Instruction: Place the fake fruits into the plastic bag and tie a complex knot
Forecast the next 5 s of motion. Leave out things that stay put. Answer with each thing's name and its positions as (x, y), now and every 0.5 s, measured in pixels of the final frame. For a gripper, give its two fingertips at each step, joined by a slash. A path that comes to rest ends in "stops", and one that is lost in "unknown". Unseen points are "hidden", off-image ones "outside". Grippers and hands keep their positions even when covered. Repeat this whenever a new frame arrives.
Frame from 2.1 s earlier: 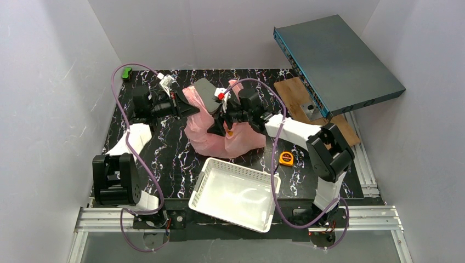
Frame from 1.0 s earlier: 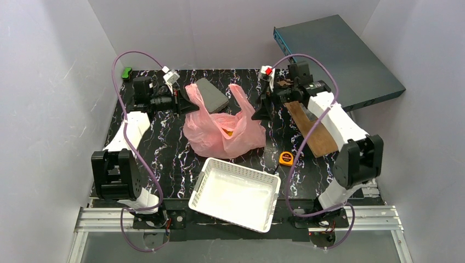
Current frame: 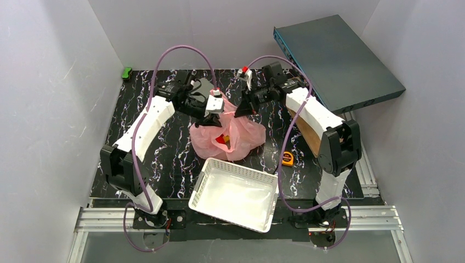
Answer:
robot's left gripper: (222, 125)/(222, 126) (226, 120)/(226, 120) (227, 120)/(227, 121) (222, 116)/(222, 123) (204, 83)/(209, 95) (219, 96)/(219, 101) (222, 106)/(222, 106) (228, 131)/(228, 131) (224, 111)/(224, 112) (232, 122)/(232, 122) (237, 122)/(237, 122)
robot's right gripper: (233, 115)/(233, 115) (232, 125)/(232, 117) (229, 123)/(229, 117) (230, 121)/(230, 121) (231, 122)/(231, 122) (231, 122)/(231, 122) (232, 113)/(232, 113) (232, 115)/(232, 115) (233, 104)/(233, 104) (233, 105)/(233, 105) (231, 117)/(237, 116)

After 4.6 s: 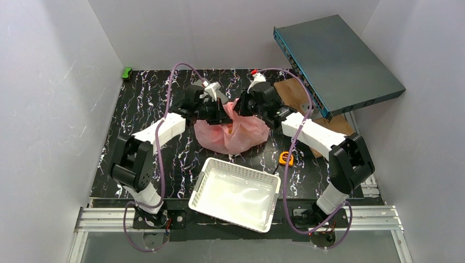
robot's right gripper: (234, 106)/(234, 106) (230, 117)/(238, 115) (244, 124)/(253, 110) (240, 135)/(240, 135) (237, 127)/(242, 118) (240, 107)/(242, 105) (227, 128)/(233, 121) (219, 122)/(225, 115) (224, 120)/(230, 113) (242, 116)/(244, 115) (231, 118)/(233, 116)

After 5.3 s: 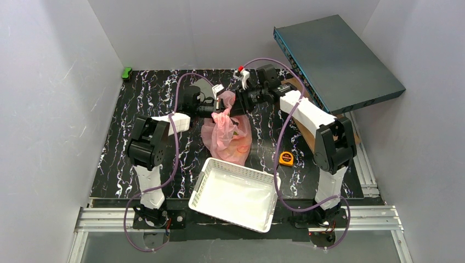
pink plastic bag with fake fruits: (227, 130) (228, 130) (229, 129) (229, 130) (228, 129) (224, 128) (220, 127) stops
robot's left gripper: (239, 124)/(239, 124) (239, 125)/(239, 125) (239, 124)/(239, 124) (238, 124)/(238, 124) (231, 124)/(232, 122) (210, 115)/(215, 112) (207, 107)/(209, 103) (209, 89)/(213, 86) (202, 114)/(205, 111) (210, 115)/(212, 112) (212, 113)/(212, 111)
robot's right gripper: (228, 115)/(230, 113) (235, 118)/(238, 114) (235, 122)/(238, 118) (234, 119)/(234, 119) (234, 119)/(234, 119) (233, 118)/(233, 118) (229, 116)/(229, 116) stops

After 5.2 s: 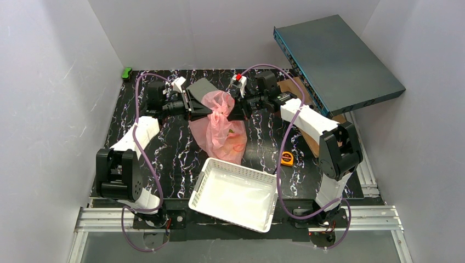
pink plastic bag with fake fruits: (219, 128) (221, 127) (225, 125) (224, 127) (222, 128) (222, 126) (223, 126) (226, 127) (238, 127) (238, 127) (233, 125)
robot's left gripper: (211, 113)/(212, 111) (205, 115)/(205, 114) (187, 121)/(187, 121) (185, 127)/(185, 127) (182, 126)/(183, 126) (174, 126)/(174, 125) (183, 123)/(183, 123) (185, 123)/(185, 123) (179, 119)/(179, 119) (166, 121)/(167, 121) (199, 108)/(205, 122)
robot's right gripper: (227, 119)/(227, 119) (231, 118)/(231, 118) (246, 116)/(246, 116) (248, 118)/(248, 118) (249, 123)/(249, 123) (267, 132)/(268, 130) (248, 128)/(255, 115) (246, 122)/(249, 118) (255, 119)/(255, 119) (273, 125)/(273, 125) (263, 122)/(263, 122)

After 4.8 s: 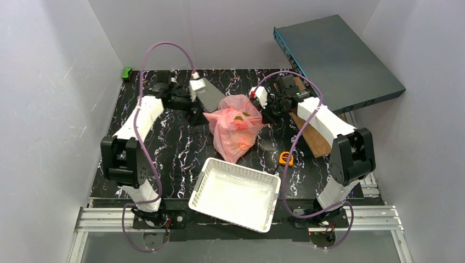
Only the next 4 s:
pink plastic bag with fake fruits: (235, 126) (229, 125) (222, 126) (218, 126) (218, 127) (219, 127) (217, 124) (196, 131) (202, 135)
robot's left gripper: (203, 108)/(209, 122) (203, 131)/(203, 131) (195, 116)/(196, 116) (188, 128)/(188, 128) (185, 129)/(185, 129) (184, 129)/(184, 129) (180, 124)/(180, 124) (156, 132)/(156, 132) (170, 130)/(175, 131)
robot's right gripper: (263, 122)/(263, 122) (251, 110)/(251, 110) (237, 105)/(237, 105) (259, 121)/(259, 121) (259, 123)/(259, 123) (261, 122)/(261, 122) (261, 115)/(261, 115) (276, 124)/(276, 124) (267, 121)/(272, 110)

